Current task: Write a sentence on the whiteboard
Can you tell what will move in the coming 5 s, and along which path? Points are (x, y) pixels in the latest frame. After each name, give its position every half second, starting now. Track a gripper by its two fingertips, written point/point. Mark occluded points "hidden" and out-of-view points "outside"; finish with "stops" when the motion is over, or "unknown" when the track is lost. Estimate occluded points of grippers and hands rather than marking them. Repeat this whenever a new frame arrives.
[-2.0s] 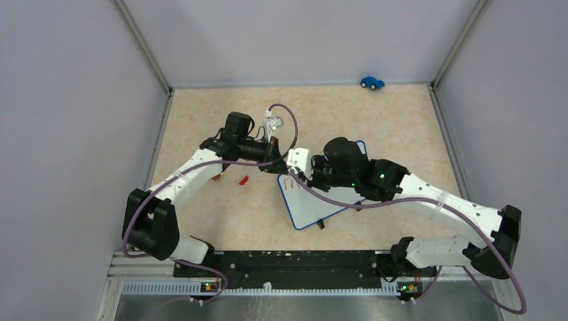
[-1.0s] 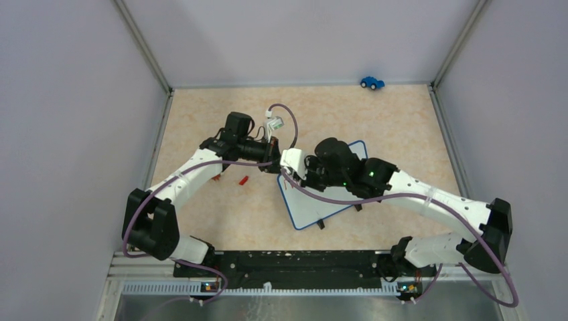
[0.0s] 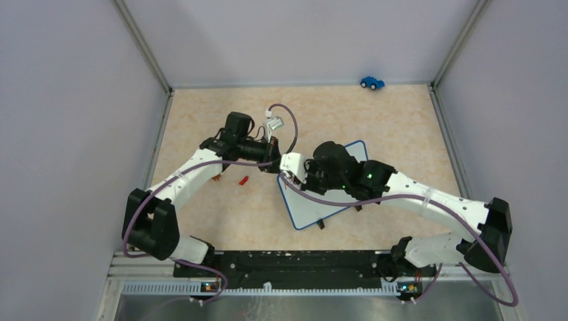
white marker with red tip: (304, 185) (308, 188) (315, 184) (317, 180) (315, 179) (313, 182) (314, 183) (316, 181) (316, 178) (313, 178) (320, 176)
robot's right gripper: (300, 182)/(301, 180) (304, 185)/(304, 183) (311, 179)/(312, 178) (315, 177)/(315, 176) (314, 178)/(314, 177) (313, 182)/(314, 181) (315, 181)/(315, 180) (318, 180)/(318, 178) (318, 176)/(318, 175) (312, 178)/(313, 176) (317, 175)/(317, 174)

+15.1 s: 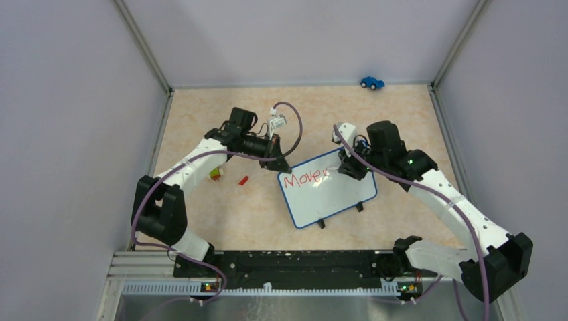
white marker with red tip: (339, 168) (340, 172) (343, 173) (344, 168) (345, 166) (346, 166) (347, 169) (348, 169) (346, 162) stops
robot's right gripper: (340, 168)/(340, 167) (341, 172)/(342, 171) (345, 171)/(345, 170) (345, 168)/(346, 167) (345, 166)/(346, 165) (349, 164)/(350, 163) (348, 171)/(349, 170) (349, 167)/(350, 167) (347, 162)/(348, 161) (346, 161)/(347, 160) (351, 163)/(352, 162)

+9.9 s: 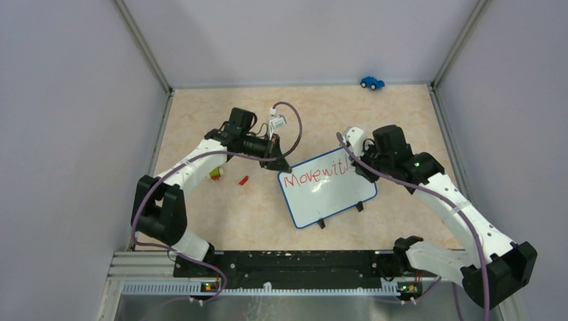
white marker with red tip: (357, 168) (358, 161) (358, 162) (356, 170) (341, 181) (312, 197) (306, 205) stops
robot's right gripper: (358, 169)/(359, 168) (358, 161)/(359, 160) (361, 160)/(362, 159) (360, 172)/(361, 171) (341, 182)/(341, 181) (313, 197)/(313, 196) (304, 207)/(304, 206) (308, 202)/(308, 201) (309, 199)/(309, 198) (311, 202)/(311, 201) (311, 204)/(311, 203)

